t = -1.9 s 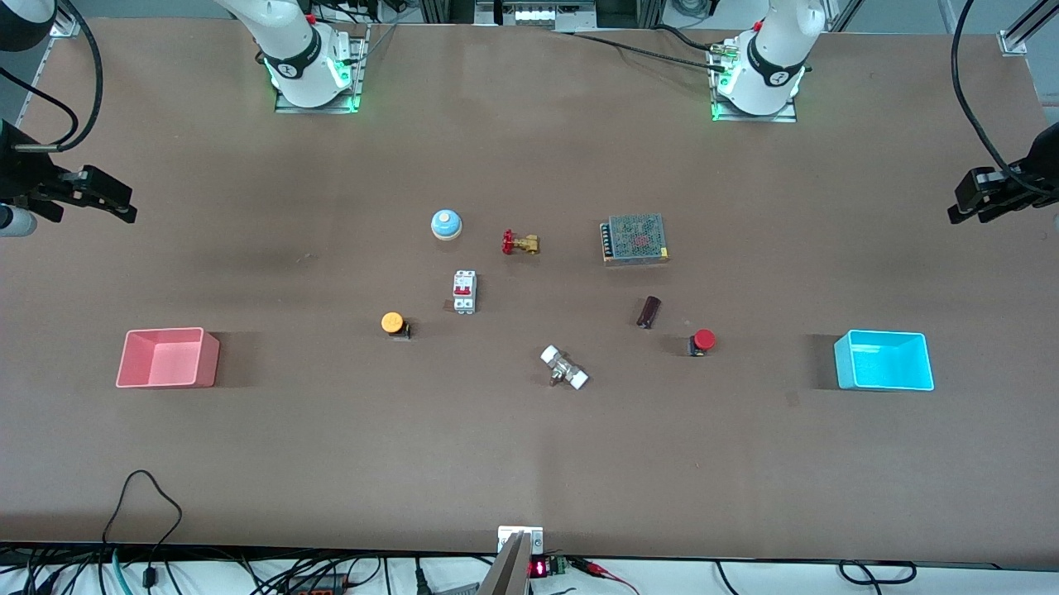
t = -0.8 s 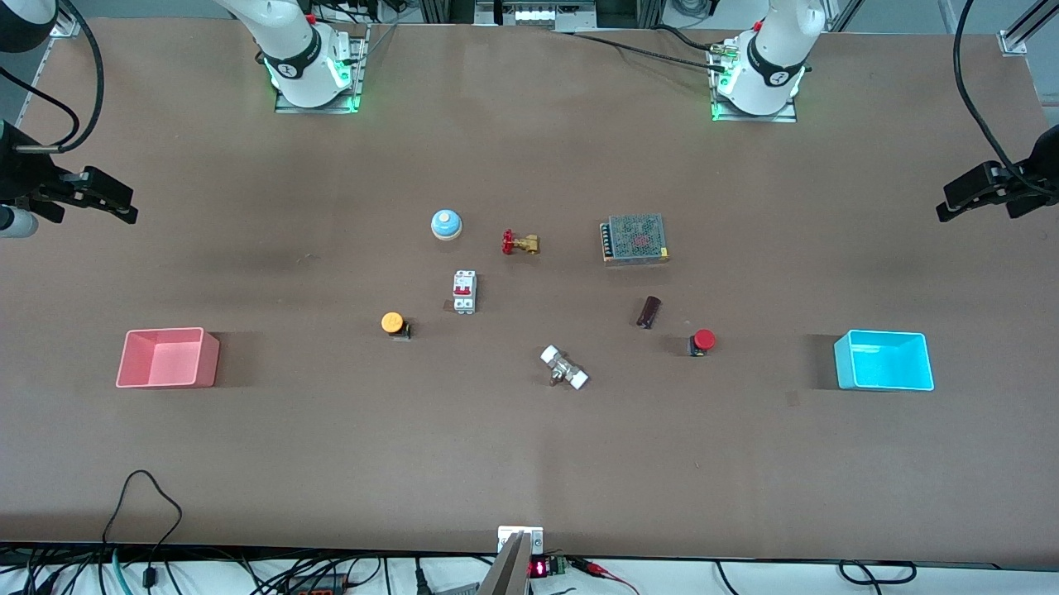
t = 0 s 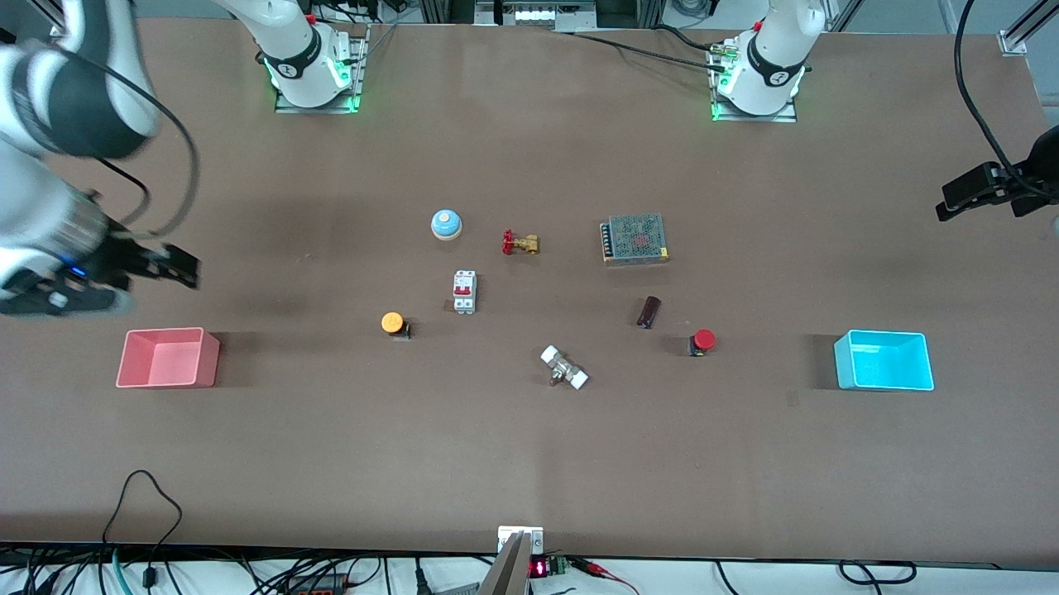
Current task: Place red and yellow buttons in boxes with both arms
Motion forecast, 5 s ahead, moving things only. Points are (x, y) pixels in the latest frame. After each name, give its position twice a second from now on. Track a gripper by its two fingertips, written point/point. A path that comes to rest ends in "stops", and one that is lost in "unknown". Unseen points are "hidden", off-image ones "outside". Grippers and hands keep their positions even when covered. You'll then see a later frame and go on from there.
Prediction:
red push button: (702, 342) (702, 342) (702, 342) (702, 342) (702, 342) (702, 342) (702, 342) (716, 347) (745, 356) (810, 367) (873, 365)
robot's left gripper: (940, 215)/(1010, 211) (909, 216)/(976, 214) (783, 270)/(839, 266) (703, 331)/(749, 323) (682, 340)/(726, 333) (680, 337)/(715, 331) (686, 336)/(707, 333) (690, 339)/(710, 336) (723, 348)/(743, 343) (793, 357)/(814, 353) (856, 359)/(877, 355)
robot's right gripper: (129, 286)/(191, 284) (237, 324)/(290, 317) (315, 336)/(365, 327) (347, 334)/(394, 326) (371, 330)/(416, 326) (372, 331)/(416, 328) (371, 328)/(413, 326) (383, 327)/(406, 325) (385, 327)/(405, 326) (330, 343)/(351, 344) (192, 345)/(213, 348)

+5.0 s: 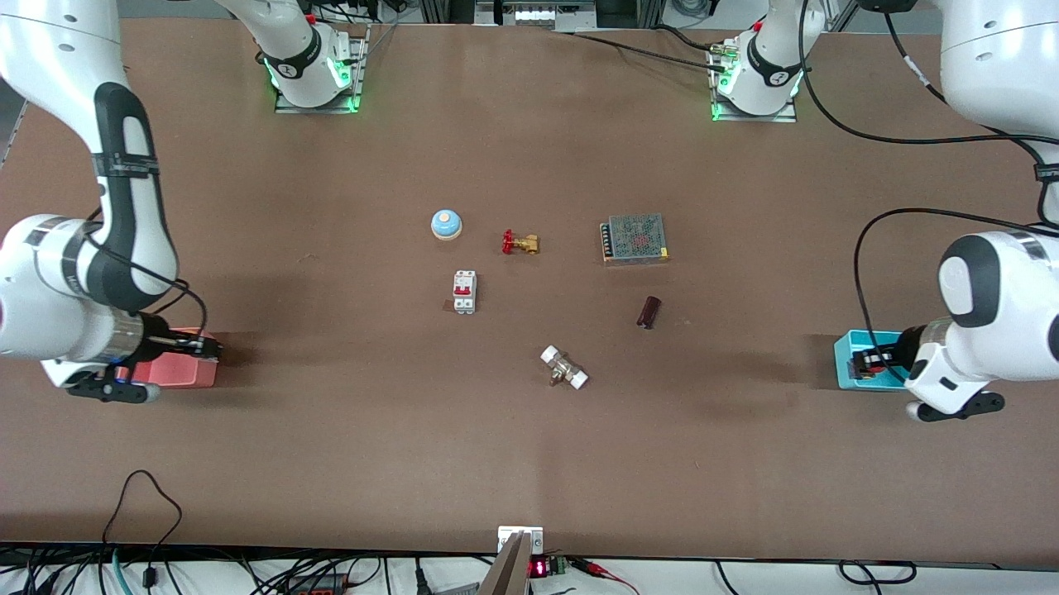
red push button: (872, 365) (898, 364) (890, 370) (885, 372) hidden hidden hidden (882, 372) stops
robot's left gripper: (854, 359)/(875, 355) (882, 356)/(903, 353) (878, 362)/(899, 360) (874, 364)/(897, 362) (867, 370)/(907, 367) (855, 381)/(905, 380) (840, 377)/(894, 375) (882, 316)/(949, 316) (904, 251)/(974, 250) (917, 235)/(988, 234) (908, 224)/(981, 225)
robot's right gripper: (196, 345)/(216, 348) (163, 347)/(185, 348) (152, 353)/(173, 353) (158, 355)/(179, 354) (160, 358)/(185, 357) (131, 362)/(178, 360) (79, 334)/(135, 330) (101, 277)/(161, 273) (55, 216)/(120, 217) (56, 192)/(120, 194) (55, 191)/(119, 193)

